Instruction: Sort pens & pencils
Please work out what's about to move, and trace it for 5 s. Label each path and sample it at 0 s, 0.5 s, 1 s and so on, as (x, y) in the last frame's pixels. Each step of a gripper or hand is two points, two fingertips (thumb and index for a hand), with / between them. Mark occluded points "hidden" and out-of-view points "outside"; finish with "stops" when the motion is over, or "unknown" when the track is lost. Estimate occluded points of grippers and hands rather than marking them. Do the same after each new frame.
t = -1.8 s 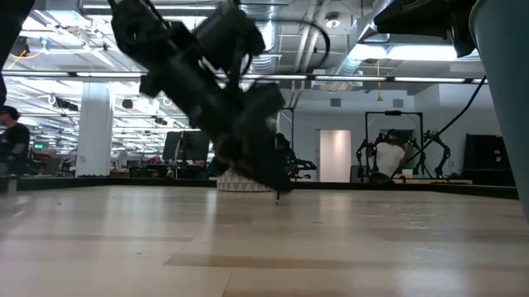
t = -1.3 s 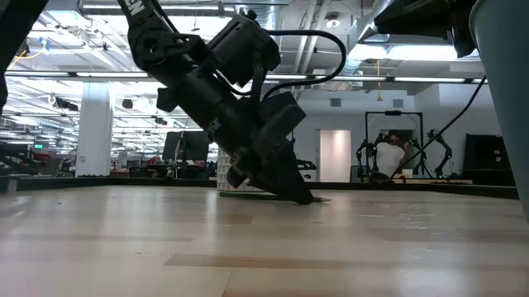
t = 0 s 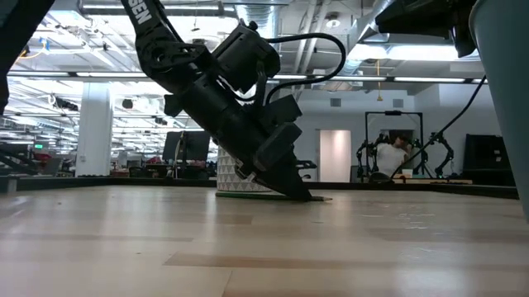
robot's left gripper: (302, 196)/(303, 197) (309, 190)/(310, 190) (259, 150)/(260, 151) (236, 159)/(238, 165) (244, 157)/(248, 163) (250, 168)/(254, 173) (249, 176)/(252, 179) (245, 181)/(250, 184) (246, 182)/(250, 184) (253, 195)/(257, 198) (255, 203)/(259, 206)
robot's right gripper: (376, 21)/(380, 30) (377, 23)/(381, 32) (376, 29)/(380, 37) (368, 39)/(372, 46) (370, 37)/(374, 45) (371, 39)/(375, 47) (371, 39)/(374, 47) (370, 40)/(373, 48) stops

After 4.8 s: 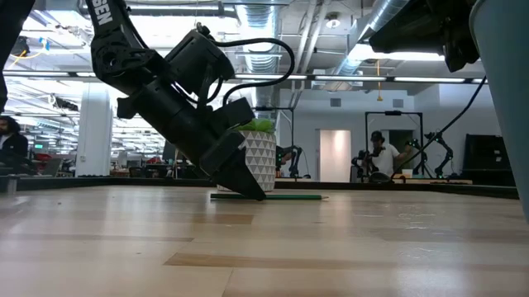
green pencil: (269, 196) (269, 196) (269, 196) (269, 196) (269, 196) (268, 197) (268, 197) (268, 197) (268, 197) (269, 185) (269, 160)
robot's left gripper: (255, 198)/(259, 200) (255, 204)/(260, 208) (254, 206)/(259, 209) (254, 206)/(259, 209) (254, 206)/(259, 209) (255, 207)/(258, 209) (256, 208)/(256, 208) (256, 208)/(256, 208) (257, 206)/(257, 206) (261, 196)/(261, 196) (267, 167)/(267, 167)
robot's right gripper: (370, 42)/(374, 50) (367, 51)/(371, 58) stops

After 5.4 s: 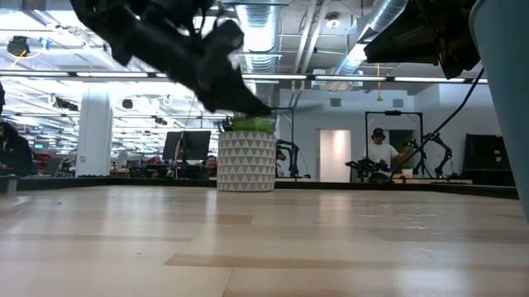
green pencil: (266, 111) (250, 14) (234, 2) (229, 0) (226, 0) (225, 0) (225, 0) (226, 0) (227, 0) stops
robot's left gripper: (266, 118)/(266, 118) (247, 24)/(247, 24) outside outside outside outside outside stops
robot's right gripper: (365, 52)/(369, 59) (362, 55)/(366, 61) (342, 44)/(348, 49) outside outside outside outside outside outside outside outside

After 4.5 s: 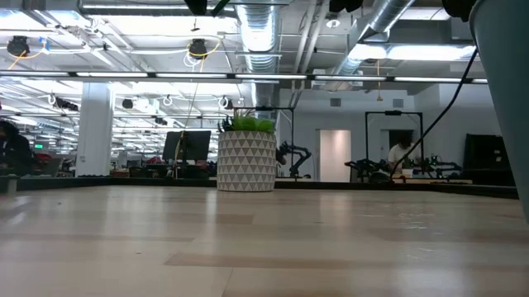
robot's left gripper: outside outside outside outside (250, 27)/(251, 19) (238, 49)/(236, 41) (202, 96)/(201, 94) (155, 123)/(145, 121) stops

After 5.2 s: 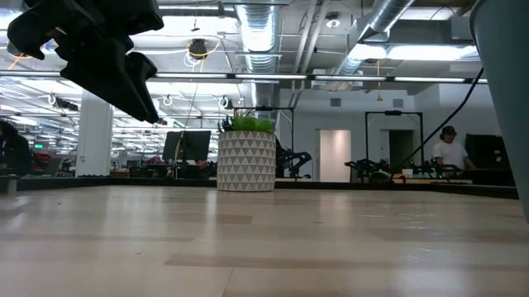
robot's left gripper: (156, 121)/(147, 120) (156, 121)/(147, 119) (156, 121)/(147, 119) (158, 120)/(150, 119) (184, 60)/(178, 56) outside (163, 8)/outside (168, 34)/(159, 24) outside (217, 6)/outside outside

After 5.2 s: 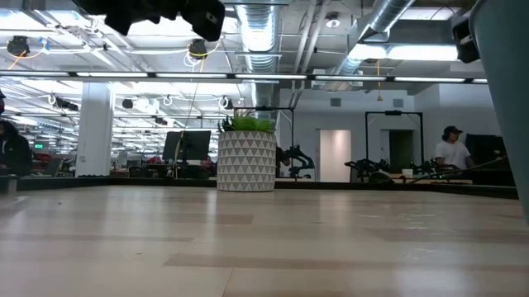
hand on the left: outside outside outside outside outside outside (65, 152)/(61, 160) (124, 163)/(120, 170) (184, 174)/(179, 180) (227, 149)/(222, 155) (250, 130)/(246, 135)
robot's left gripper: outside (222, 15)/(208, 2) (200, 31)/(185, 19) outside (144, 21)/(130, 8) (143, 34)/(132, 22) (147, 51)/(142, 43) (151, 58)/(146, 50) (147, 44)/(140, 34) (145, 44)/(136, 33) (151, 83)/(146, 75)
robot's right gripper: outside outside outside/(464, 5) (478, 1)/(457, 17) (458, 15)/(442, 29) (454, 24)/(439, 37) (452, 25)/(437, 38) (447, 29)/(432, 42) (434, 35)/(423, 46) (435, 33)/(422, 45) (434, 38)/(421, 50)

